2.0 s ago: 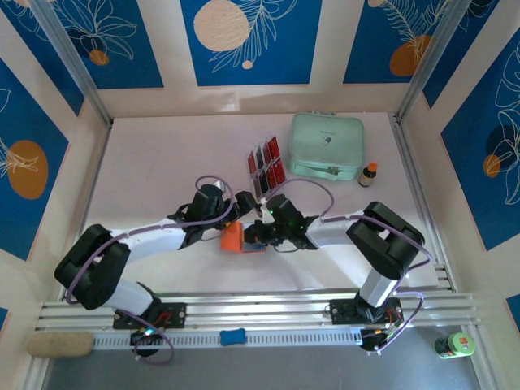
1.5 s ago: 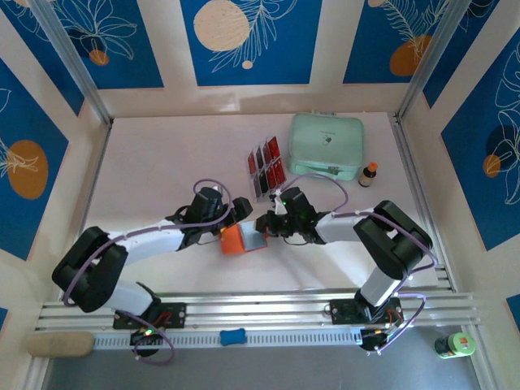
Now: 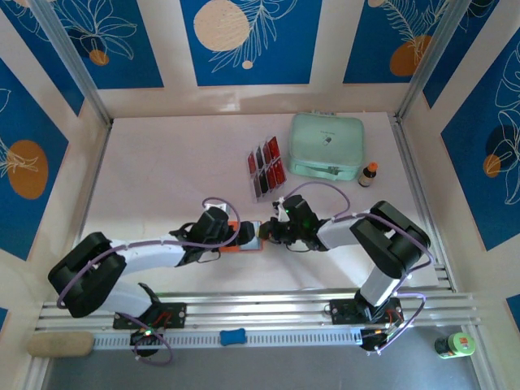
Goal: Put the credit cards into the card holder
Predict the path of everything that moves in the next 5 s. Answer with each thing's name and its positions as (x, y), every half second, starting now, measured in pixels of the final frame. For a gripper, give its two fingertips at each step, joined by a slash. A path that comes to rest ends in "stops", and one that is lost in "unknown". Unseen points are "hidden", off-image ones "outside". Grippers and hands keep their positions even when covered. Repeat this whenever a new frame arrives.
robot's left gripper: (226, 233)/(250, 229) (224, 232)/(248, 231) (223, 230)/(248, 229) (220, 233)/(246, 234) (220, 232)/(245, 234) (217, 233)/(236, 234) (218, 233)/(232, 234) (218, 233)/(232, 234) (212, 230)/(236, 230) (199, 227)/(226, 226) (195, 232)/(222, 231)
robot's right gripper: (259, 233)/(259, 233) (257, 222)/(257, 222) (254, 223)/(254, 224) (256, 227)/(256, 227) (251, 226)/(251, 226) (250, 227)/(250, 227) (247, 224)/(252, 226) (246, 224)/(250, 225) (237, 223)/(246, 226) (225, 220)/(235, 224) (220, 222)/(230, 226)

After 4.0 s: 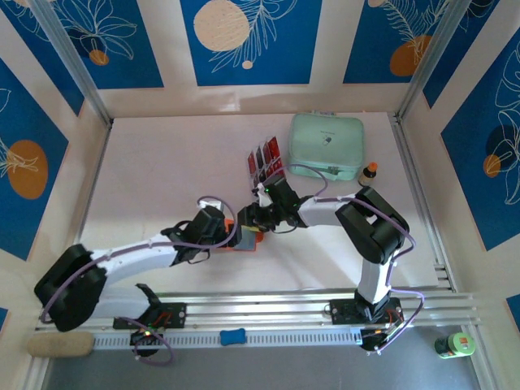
robot's left gripper: (211, 230)/(236, 230) (199, 227)/(226, 226) (195, 232)/(222, 231) (190, 239)/(218, 237) (189, 239)/(217, 237) (191, 237)/(219, 236) (197, 237)/(225, 237) stops
robot's right gripper: (237, 223)/(246, 226) (225, 220)/(235, 224) (220, 222)/(230, 226) (224, 221)/(234, 225) (251, 224)/(263, 225) (267, 233)/(268, 233) (273, 230)/(276, 230) (272, 194)/(279, 193) (268, 181)/(274, 180) (266, 181)/(272, 179) (264, 181)/(269, 179)

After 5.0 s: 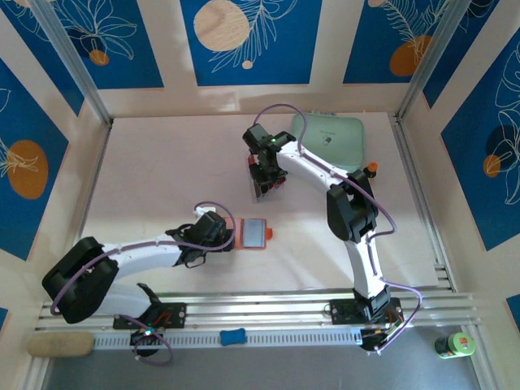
robot's right gripper: (264, 181)/(269, 179) (265, 181)/(268, 180) (263, 181)/(266, 180) (261, 182)/(265, 180) (265, 180)/(269, 179) (263, 180)/(268, 179) (259, 182)/(265, 179) (256, 184)/(262, 181) (256, 185)/(262, 182) (256, 184)/(260, 182) (254, 188)/(259, 186)

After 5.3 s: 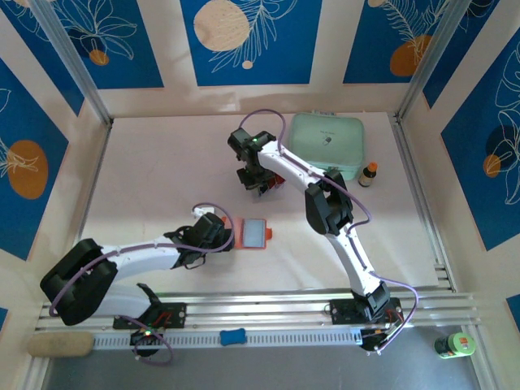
black credit card: (258, 185) (257, 185) (257, 186) (258, 207) (252, 218) (247, 221) (246, 224) (244, 226) (244, 228) stops
robot's left gripper: (200, 236)/(227, 235) (200, 236)/(227, 235) (202, 227)/(230, 226) (205, 216)/(233, 220) (199, 227)/(227, 232) (196, 233)/(224, 236) stops
robot's right gripper: (255, 186)/(258, 185) (257, 184)/(258, 184) (258, 180)/(258, 180) (270, 214)/(270, 214) (254, 220)/(254, 220) (252, 221)/(253, 221) (251, 224)/(251, 224) (251, 226)/(251, 226) (249, 227)/(249, 228) (250, 229)/(250, 229) (250, 232)/(250, 232)

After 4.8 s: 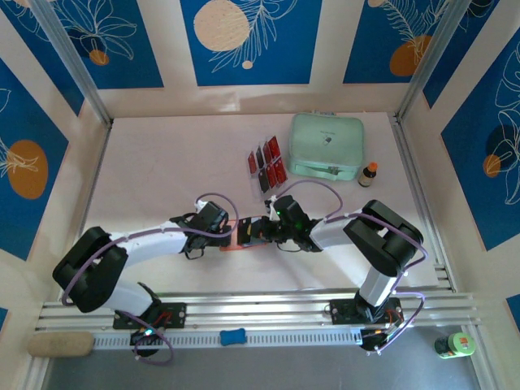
black credit card: (244, 231) (243, 232) (243, 233) (244, 233) (243, 233) (241, 234) (238, 235) (236, 235) stops
robot's right gripper: (250, 231)/(250, 231) (249, 232)/(250, 232) (250, 233)/(250, 233) (251, 233)/(251, 233) (251, 233)/(251, 233) (248, 233)/(250, 234) (248, 228)/(257, 230) (247, 232)/(250, 232) (239, 235)/(240, 235) (243, 225)/(244, 225) (244, 230)/(244, 230)

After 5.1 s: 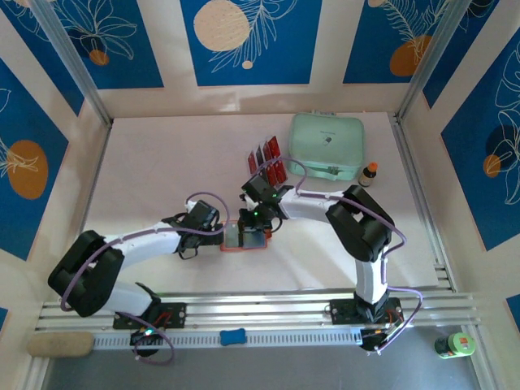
robot's left gripper: (187, 234)/(215, 233) (187, 234)/(215, 233) (187, 234)/(215, 232) (187, 234)/(215, 233) (185, 229)/(213, 226) (186, 225)/(214, 222) (202, 215)/(231, 214) (214, 222)/(242, 222) (216, 226)/(243, 228) (213, 231)/(240, 233) (213, 232)/(238, 234)
robot's right gripper: (242, 231)/(243, 231) (239, 233)/(239, 233) (240, 229)/(241, 229) (239, 233)/(239, 232) (237, 234)/(237, 234) (238, 224)/(238, 224) (260, 222)/(260, 222) (258, 221)/(259, 221) (255, 228)/(255, 228) (251, 229)/(251, 229) (249, 226)/(255, 226)

